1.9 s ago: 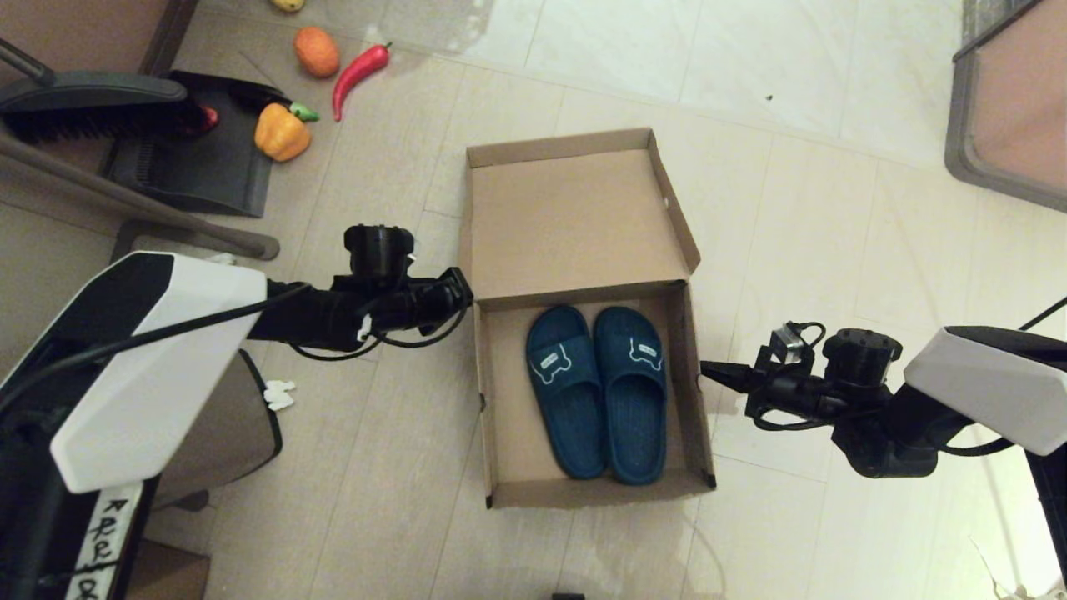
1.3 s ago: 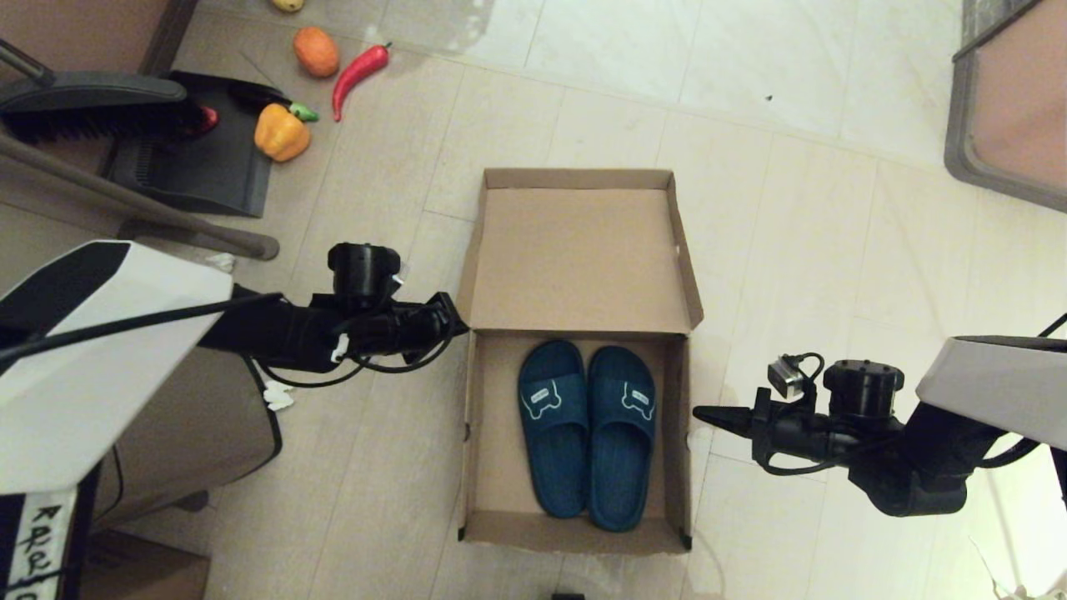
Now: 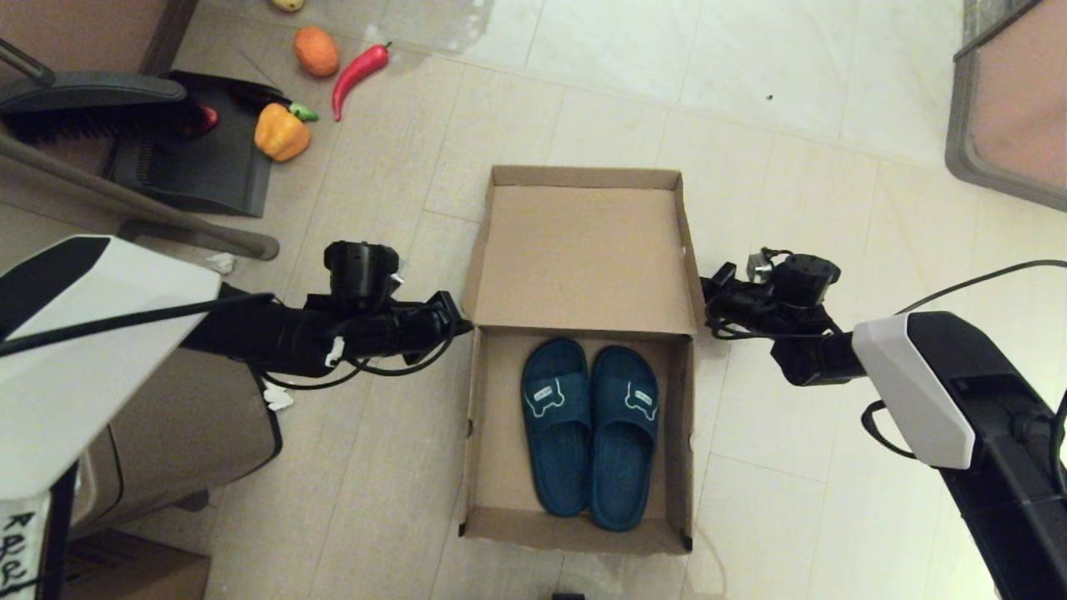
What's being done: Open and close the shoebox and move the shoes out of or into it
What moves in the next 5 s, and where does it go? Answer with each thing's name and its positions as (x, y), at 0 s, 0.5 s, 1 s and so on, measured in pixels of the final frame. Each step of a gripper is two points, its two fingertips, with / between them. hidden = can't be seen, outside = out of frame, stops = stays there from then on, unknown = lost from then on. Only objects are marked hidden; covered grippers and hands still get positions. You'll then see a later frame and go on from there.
brown cardboard shoebox: (582, 360) (586, 359) (584, 343) (576, 334) (572, 346) (572, 347) (568, 351) (560, 370) (557, 378) stops
blue slipper: (558, 425) (561, 425) (560, 421) (556, 418) (554, 417) (554, 417) (550, 420) (536, 435) (530, 442) stops
blue slipper: (624, 435) (627, 435) (626, 430) (621, 421) (619, 418) (619, 418) (616, 422) (603, 442) (597, 452) stops
robot's left gripper: (468, 333)/(470, 332) (477, 338)/(478, 337) (477, 339)/(478, 338) (483, 334)/(484, 333) (491, 339)/(493, 338) (491, 339)/(493, 338) (493, 339)/(494, 338) (490, 347)/(492, 346) (485, 346)/(487, 345) (453, 308)/(454, 308) (458, 309)/(459, 308)
robot's right gripper: (683, 271)/(683, 272) (668, 274)/(668, 275) (678, 255)/(678, 257) (680, 252)/(679, 253) (678, 250)/(678, 251) (679, 266)/(678, 268) (667, 295)/(667, 296) (666, 352)/(666, 353) (683, 318)/(683, 320) (683, 307)/(683, 308) (674, 291)/(674, 292)

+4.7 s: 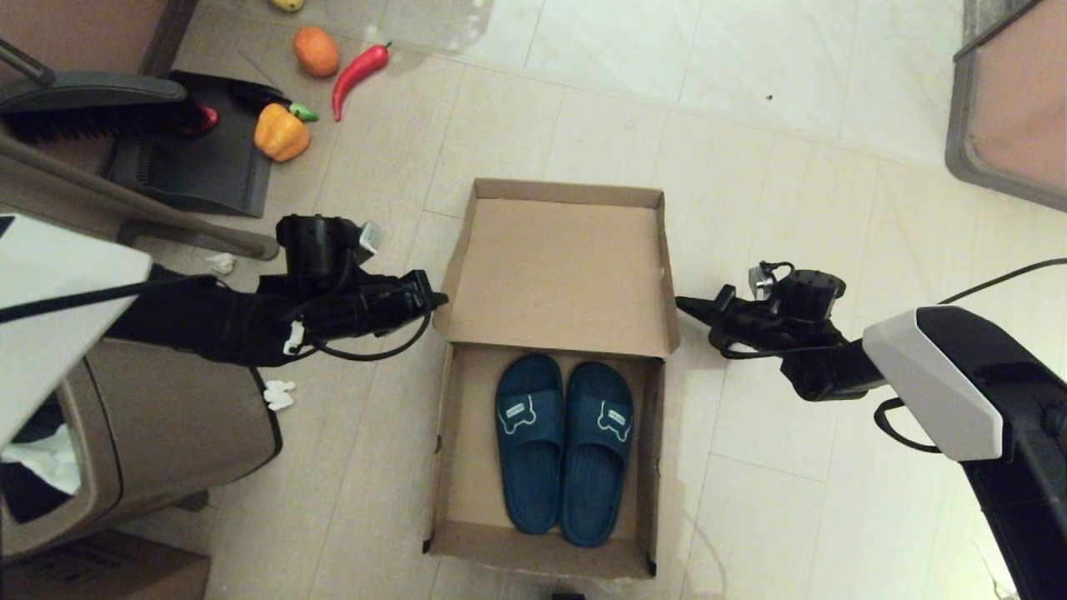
brown cardboard shoebox: (557, 378) (557, 378) (557, 378) (557, 378) (557, 378) (557, 378) (555, 374) (552, 370) (549, 362) (547, 349) (541, 337)
robot's left gripper: (443, 306)/(444, 305) (464, 317)/(465, 316) (487, 326)/(488, 326) (500, 328)/(501, 327) (516, 333)/(517, 333) (529, 341)/(531, 341) (533, 338)/(534, 338) (535, 338)/(536, 337) (541, 336)/(542, 335) (548, 339)/(550, 339) (559, 342)/(561, 342)
robot's right gripper: (681, 296)/(682, 297) (670, 291)/(670, 292) (672, 286)/(672, 287) (672, 285)/(672, 286) (674, 277)/(674, 278) (675, 272)/(675, 274) (664, 273)/(664, 274) (658, 269)/(658, 271) (656, 259)/(656, 260) (657, 250)/(657, 251) (655, 245)/(654, 247)

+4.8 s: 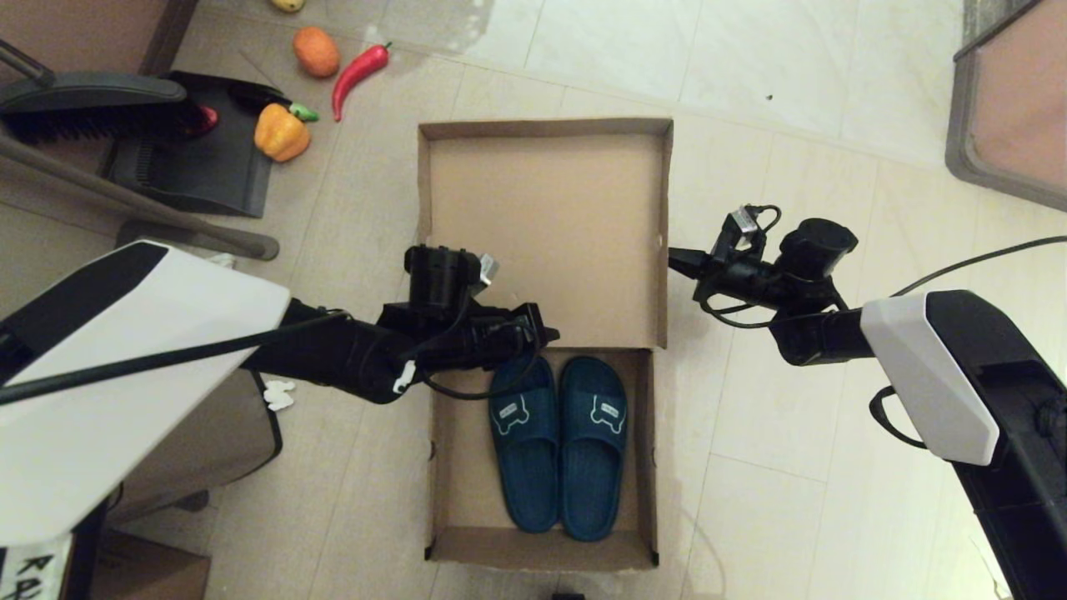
brown cardboard shoebox: (545, 342) (533, 329) (519, 320) (511, 320) (500, 323) (492, 325) (492, 325) (492, 327) (492, 328) stops
robot's left gripper: (554, 340)/(555, 339) (568, 343)/(570, 342) (576, 342)/(578, 341) (584, 309)/(586, 308) (571, 226)/(573, 225) (543, 121)/(545, 118) (369, 28)/(371, 27) (280, 128)/(281, 126) (307, 206)/(308, 204) (334, 188)/(334, 186) (342, 172)/(342, 170)
robot's right gripper: (657, 246)/(657, 247) (647, 241)/(647, 242) (632, 232)/(632, 233) (630, 227)/(630, 229) (614, 227)/(614, 229) (603, 229)/(603, 231) (603, 228)/(602, 229) (602, 230)/(602, 231) (603, 234)/(602, 236) (603, 236)/(603, 238) (607, 245)/(607, 247)

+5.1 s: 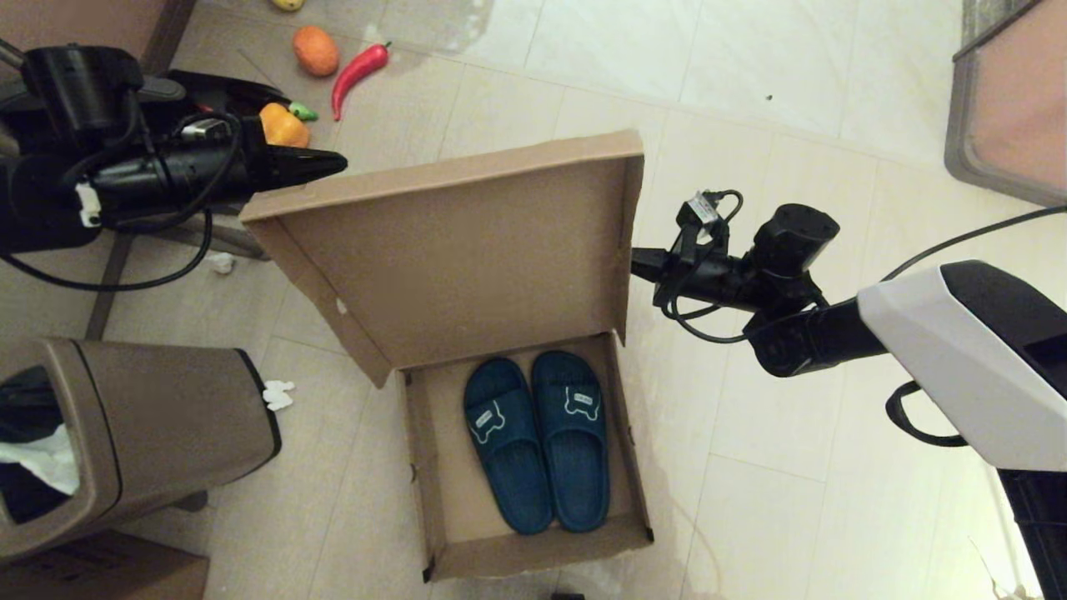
brown cardboard shoebox: (490, 337) (496, 375) (503, 413) (512, 437) (521, 459) stops
robot's left gripper: (346, 174)/(345, 171) (380, 227)/(380, 225) (386, 282)/(387, 279) (366, 340)/(367, 337) (343, 367)/(344, 366) (296, 384)/(299, 383) (163, 425)/(166, 423) (149, 564)/(152, 563) outside outside outside
robot's right gripper: (608, 248)/(608, 249) (615, 267)/(615, 269) (625, 279)/(624, 281) (641, 297)/(640, 298) (686, 324)/(686, 325) (712, 344)/(713, 344) (779, 383)/(781, 382) (879, 519)/(881, 519) outside outside outside

